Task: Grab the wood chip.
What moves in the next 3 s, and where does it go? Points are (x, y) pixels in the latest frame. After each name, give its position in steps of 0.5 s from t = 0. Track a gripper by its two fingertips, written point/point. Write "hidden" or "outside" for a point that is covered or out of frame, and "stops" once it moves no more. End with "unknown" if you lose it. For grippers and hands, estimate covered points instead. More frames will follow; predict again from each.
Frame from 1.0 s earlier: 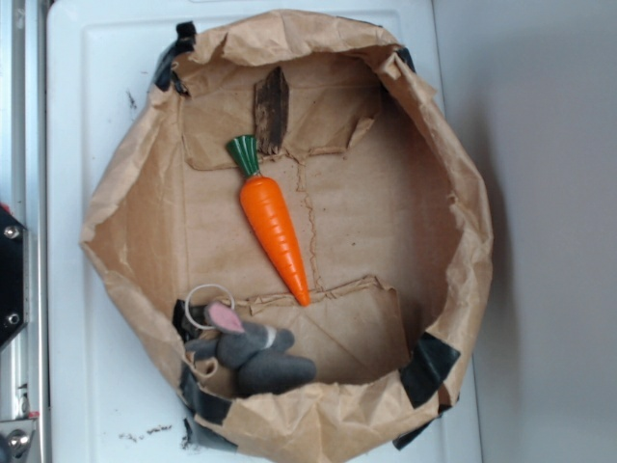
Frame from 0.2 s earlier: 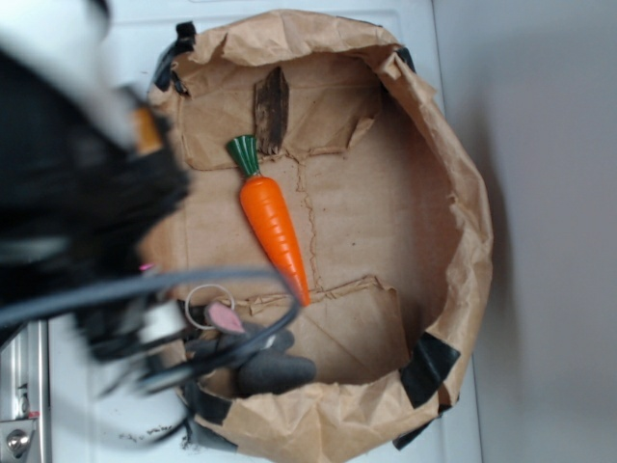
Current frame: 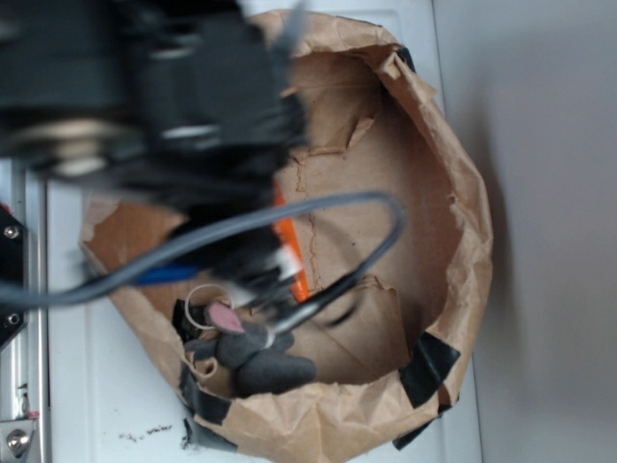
black robot gripper: (231, 183)/(278, 262) (243, 183)/(289, 259) (258, 183)/(333, 260) (266, 158)/(342, 218) (269, 131)/(346, 178) (267, 104)/(343, 146) (253, 103)/(329, 140)

